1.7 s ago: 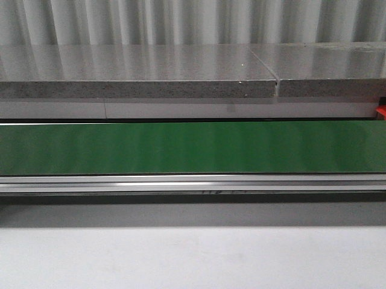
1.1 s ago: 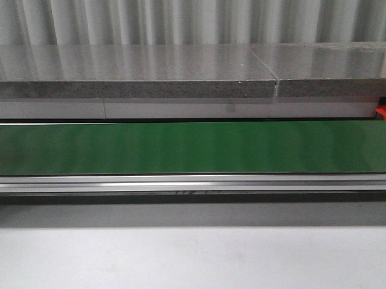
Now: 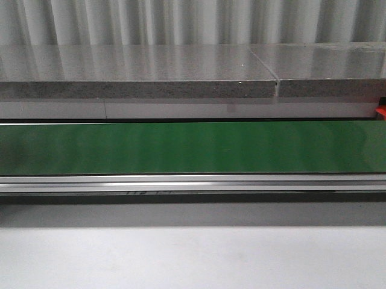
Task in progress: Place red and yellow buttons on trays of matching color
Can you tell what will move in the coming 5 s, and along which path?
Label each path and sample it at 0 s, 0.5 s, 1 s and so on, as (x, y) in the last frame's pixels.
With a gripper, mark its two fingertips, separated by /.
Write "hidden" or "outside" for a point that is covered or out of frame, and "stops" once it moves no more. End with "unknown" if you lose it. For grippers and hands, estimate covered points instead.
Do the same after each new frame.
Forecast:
red mushroom push button: hidden hidden (2, 134) (9, 125) (24, 123) (44, 123) (63, 123) (82, 122) (101, 122) (121, 122) (141, 122)

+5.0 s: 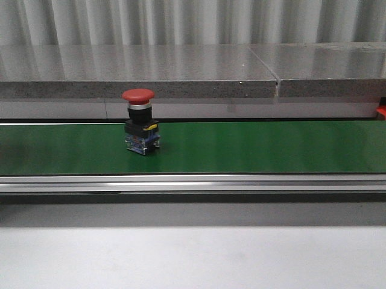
red mushroom push button: (141, 122) (160, 122) (179, 122) (198, 121) (218, 121) (238, 120) (260, 120) (281, 120) (302, 119) (321, 118) (336, 111)
yellow mushroom push button: hidden hidden (2, 135) (13, 129) (24, 123) (44, 123) (66, 123) (86, 122) (106, 122) (124, 122) (142, 122)
robot's right gripper: outside outside outside outside outside outside outside outside (336, 77)/(374, 83) (322, 113)/(356, 111) (331, 111)/(349, 110)

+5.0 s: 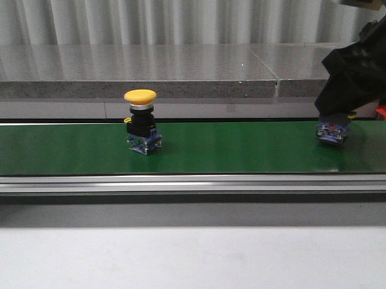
yellow mushroom push button: (142, 122) (163, 122) (180, 121) (199, 121) (219, 121) (239, 120) (260, 120) (281, 120) (301, 120) (320, 119) (358, 89)
robot's right gripper: (331, 111)/(349, 110) outside outside outside outside outside outside (340, 115)/(371, 109) (305, 116)/(336, 108) (308, 122)/(325, 118) (347, 89)/(365, 88)

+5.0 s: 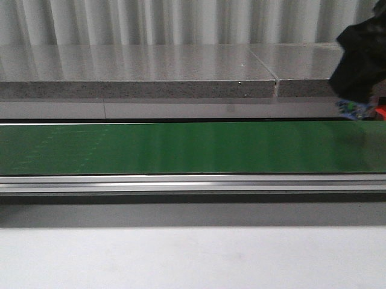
robot's right gripper: (347, 89)/(365, 88) outside outside outside outside outside outside outside stops

